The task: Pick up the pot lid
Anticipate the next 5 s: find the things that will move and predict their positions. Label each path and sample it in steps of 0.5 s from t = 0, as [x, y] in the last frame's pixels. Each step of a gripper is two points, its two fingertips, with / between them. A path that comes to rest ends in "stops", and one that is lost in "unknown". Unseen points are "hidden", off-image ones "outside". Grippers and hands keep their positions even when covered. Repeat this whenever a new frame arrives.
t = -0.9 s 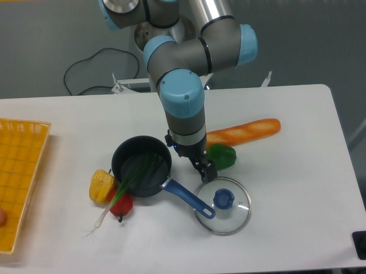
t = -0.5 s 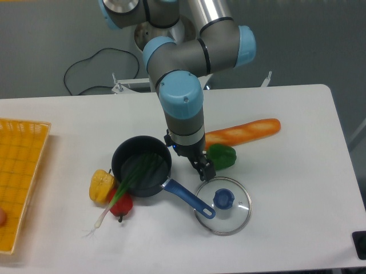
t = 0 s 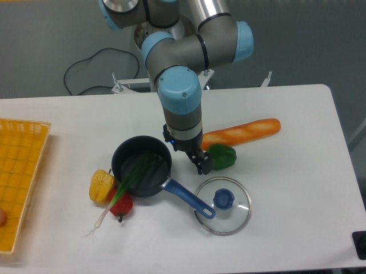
gripper: [201, 170]/[178, 149] [197, 170]/[170, 152] [199, 174]/[173, 156] [225, 178]/[197, 161] [239, 182]/[208, 172] [244, 190]/[212, 183] [246, 198]/[215, 193] [245, 201]/[214, 195] [244, 203]/[212, 198] stops

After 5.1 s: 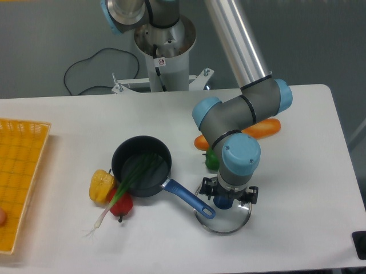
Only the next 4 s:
glass pot lid with blue knob: [223, 205] [223, 205] [224, 205] [224, 205] [226, 205] [231, 200] [232, 191] [230, 181] [229, 172]
gripper: [242, 203]/[211, 197] [240, 203]/[212, 198] [238, 203]/[214, 198] [234, 202]/[216, 198] [236, 203]/[220, 199] [240, 197]/[225, 193] [242, 189]/[227, 184] [244, 176]/[230, 168] [236, 170]/[223, 161]

